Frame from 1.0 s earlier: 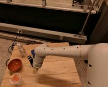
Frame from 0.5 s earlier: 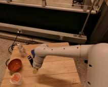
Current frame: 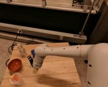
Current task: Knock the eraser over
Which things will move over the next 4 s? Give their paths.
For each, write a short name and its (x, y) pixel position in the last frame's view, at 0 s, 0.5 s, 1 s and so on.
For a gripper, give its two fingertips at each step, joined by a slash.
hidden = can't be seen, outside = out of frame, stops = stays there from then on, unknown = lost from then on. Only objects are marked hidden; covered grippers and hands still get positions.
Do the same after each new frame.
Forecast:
black eraser: (32, 61) (32, 61) (32, 61) (32, 61) (32, 61) (32, 61) (32, 61) (32, 61) (35, 60)
robot's right gripper: (34, 72)/(33, 76) (34, 72)/(33, 76) (34, 72)/(33, 76) (34, 71)/(33, 75) (28, 64)/(28, 68) (23, 55)/(23, 58) (17, 57)/(18, 61) (17, 60)/(18, 63) (32, 59)/(33, 62)

